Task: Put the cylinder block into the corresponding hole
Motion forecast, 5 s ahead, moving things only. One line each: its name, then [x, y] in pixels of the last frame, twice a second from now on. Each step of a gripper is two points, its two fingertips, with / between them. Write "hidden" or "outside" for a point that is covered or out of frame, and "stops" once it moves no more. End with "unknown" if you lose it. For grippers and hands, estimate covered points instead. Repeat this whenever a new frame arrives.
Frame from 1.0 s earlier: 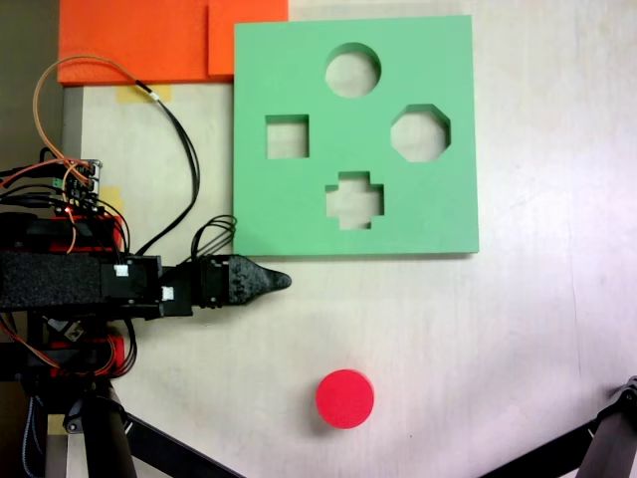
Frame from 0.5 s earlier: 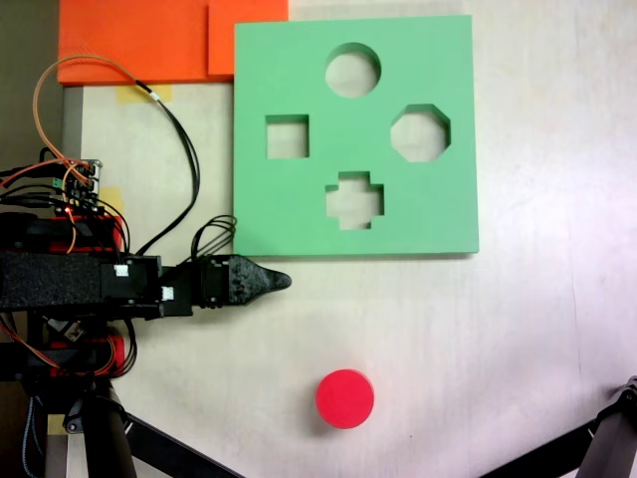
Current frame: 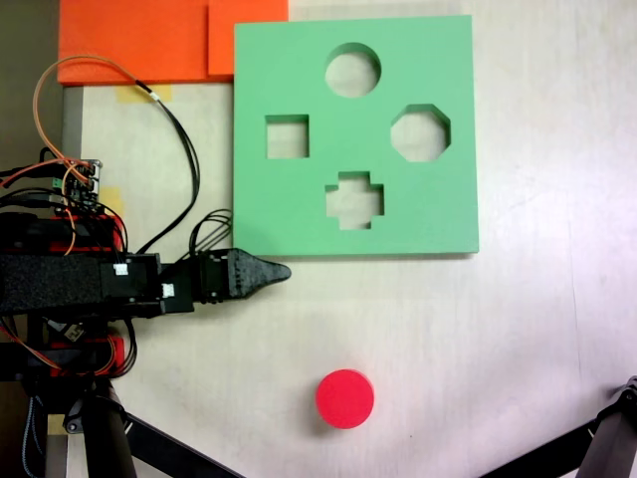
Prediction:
red cylinder block: [344, 398] [344, 398] [344, 398] [344, 398] [350, 396] [358, 391] [371, 386] [393, 382] [393, 382] [380, 376] [343, 300]
black robot gripper: [289, 272]/[288, 274] [295, 293]/[284, 344] [301, 306]/[273, 368] [307, 320]/[262, 393] [328, 333]/[281, 407] [360, 346]/[320, 414] [384, 354]/[351, 419] [387, 350]/[355, 415] [419, 360]/[383, 427] [408, 354]/[377, 418] [364, 269]/[351, 343]

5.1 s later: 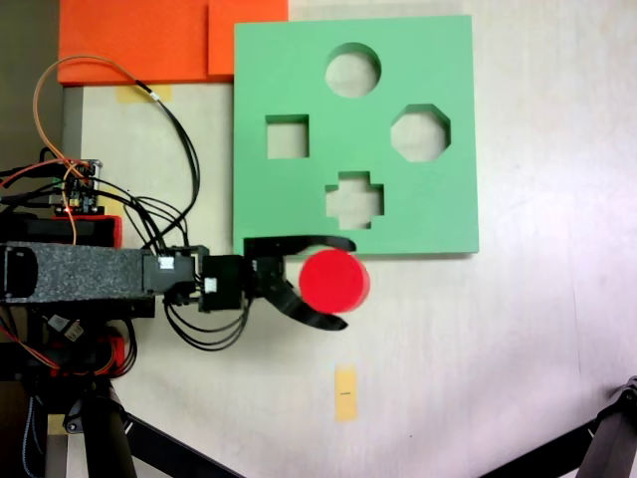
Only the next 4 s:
red cylinder block: [334, 281] [323, 98] [344, 58] [350, 47] [356, 49] [357, 53] [354, 60] stops
black robot gripper: [354, 248]/[345, 325] [317, 60]/[358, 124] [331, 24]/[376, 77] [334, 12]/[383, 62] [343, 15]/[389, 66] [340, 20]/[386, 80] [330, 28]/[375, 103] [310, 56]/[351, 116] [313, 224]/[319, 234]

